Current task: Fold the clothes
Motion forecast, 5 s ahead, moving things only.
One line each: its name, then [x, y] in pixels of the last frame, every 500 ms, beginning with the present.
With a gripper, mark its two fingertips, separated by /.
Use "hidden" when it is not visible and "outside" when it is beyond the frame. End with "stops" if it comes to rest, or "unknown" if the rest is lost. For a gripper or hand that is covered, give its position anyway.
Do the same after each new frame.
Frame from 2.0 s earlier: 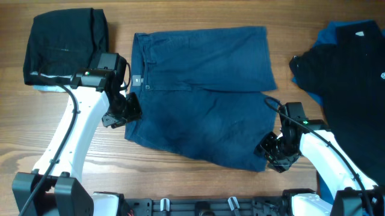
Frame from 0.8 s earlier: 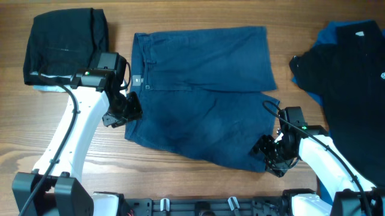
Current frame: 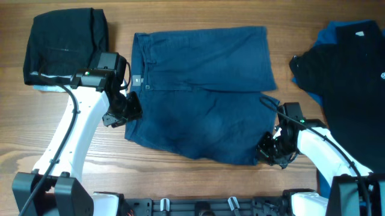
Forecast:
robot's left gripper: [127, 122]/[138, 118] [126, 127]/[142, 121] [127, 125]/[143, 118] [127, 124]/[143, 117] [127, 124]/[143, 118] [122, 125]/[145, 116] [115, 144]/[133, 129] [121, 141]/[136, 127] [128, 141]/[143, 129] [128, 143]/[142, 132] [129, 139]/[137, 133]
robot's right gripper: [257, 157]/[258, 158] [259, 137]/[260, 137] [256, 137]/[257, 138] [249, 145]/[259, 153] [252, 148]/[261, 155] [254, 151]/[254, 151] stops

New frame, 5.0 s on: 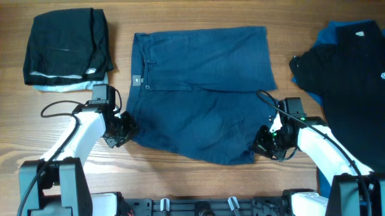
blue shorts: [202, 94] [199, 98] [191, 88] [191, 77] [192, 70] [189, 69] [186, 70] [184, 70] [184, 70] [186, 71] [200, 74]
robot's left gripper: [129, 139]/[137, 133] [131, 143]/[131, 143] [118, 128]/[118, 128] [116, 96]/[116, 96] [115, 71]/[115, 71] [123, 70]/[123, 70] [120, 70]/[120, 69] [109, 49]/[127, 38] [135, 70]/[135, 70] [142, 73]/[142, 73] [160, 70]/[160, 70]
robot's right gripper: [252, 149]/[253, 149] [255, 143]/[255, 144] [263, 111]/[264, 112] [262, 73]/[262, 73] [260, 36]/[261, 36] [240, 42]/[240, 42] [244, 49]/[244, 49] [236, 26]/[252, 29] [239, 66]/[239, 66] [244, 90]/[244, 90] [261, 72]/[261, 72]

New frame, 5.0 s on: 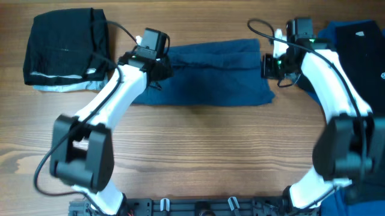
robot's left gripper: [160, 70]/[160, 70] [158, 68]/[158, 68] [157, 67]/[157, 67] [156, 51]/[156, 51] [143, 57]/[143, 57] [127, 37]/[127, 37] [152, 83]/[152, 83] [143, 88]/[143, 88] [146, 47]/[146, 47] [181, 57]/[181, 57] [163, 48]/[163, 48]
robot's right gripper: [261, 72]/[261, 72] [231, 77]/[232, 77] [228, 51]/[229, 50] [237, 46]/[237, 46] [237, 44]/[238, 44] [236, 44]/[236, 44] [240, 99]/[240, 99] [258, 100]/[258, 100] [240, 66]/[240, 66] [213, 90]/[213, 90] [221, 95]/[221, 95]

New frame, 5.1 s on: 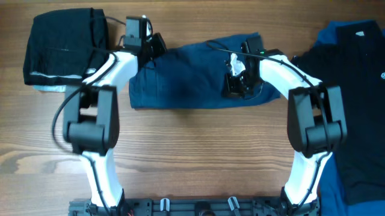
robot's left gripper: [162, 44]/[162, 44] [150, 64]/[150, 64] [145, 70]/[145, 70] [117, 58]/[133, 52] [124, 85]/[131, 82] [122, 97]/[141, 91] [120, 95]/[141, 86] [125, 90]/[146, 80] [128, 93]/[144, 86] [131, 93]/[146, 88] [136, 92]/[146, 88]
robot's right gripper: [222, 95]/[223, 95] [227, 41]/[227, 41] [252, 39]/[252, 39] [276, 28]/[278, 28] [226, 57]/[227, 57] [204, 67]/[204, 67] [196, 79]/[196, 79] [196, 81]/[196, 81] stops

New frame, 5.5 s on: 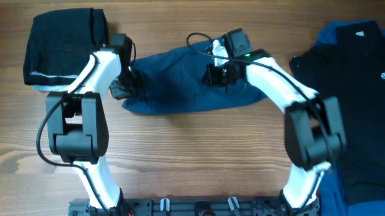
blue shorts: [196, 77] [192, 75] [188, 74] [186, 73] [184, 73] [184, 73] [183, 73] [185, 73] [186, 73] [194, 74] [203, 74]
robot's left gripper: [133, 96]/[134, 96] [129, 79]/[129, 79] [127, 76]/[127, 76] [129, 71]/[129, 71] [129, 70]/[129, 70] [127, 68]/[127, 67] [127, 67]/[127, 67] [132, 67]/[132, 67] [133, 68]/[133, 68] [139, 64]/[139, 64] [155, 67]/[156, 67]
robot's right gripper: [203, 81]/[203, 81] [190, 91]/[190, 91] [181, 105]/[181, 105] [178, 65]/[178, 65] [171, 83]/[171, 83] [177, 44]/[177, 44] [171, 66]/[171, 66] [172, 43]/[172, 43] [170, 55]/[170, 55] [230, 44]/[230, 44] [263, 92]/[263, 92]

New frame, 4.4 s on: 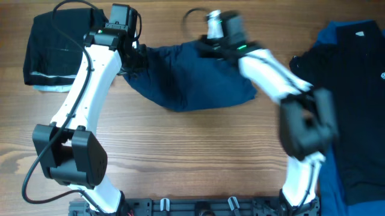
blue shorts: [192, 74] [203, 74] [204, 74] [199, 70] [200, 69] [206, 69] [212, 68] [215, 69] [217, 69] [220, 69] [222, 71]
robot's left gripper: [137, 67]/[138, 67] [153, 66]/[154, 66] [152, 66]/[152, 66] [145, 47]/[145, 47] [160, 49]/[160, 49] [182, 48]/[183, 48] [205, 51]/[207, 52] [219, 54]/[221, 55] [226, 44]/[226, 44] [240, 60]/[240, 61] [243, 61]/[254, 64]
robot's right gripper: [200, 44]/[201, 44] [264, 86]/[264, 86] [265, 76]/[265, 76] [256, 76]/[256, 76] [246, 96]/[246, 96] [245, 97]/[245, 97] [245, 97]/[245, 97] [245, 97]/[245, 97] [254, 85]/[254, 85] [258, 86]/[258, 86] [271, 62]/[272, 62]

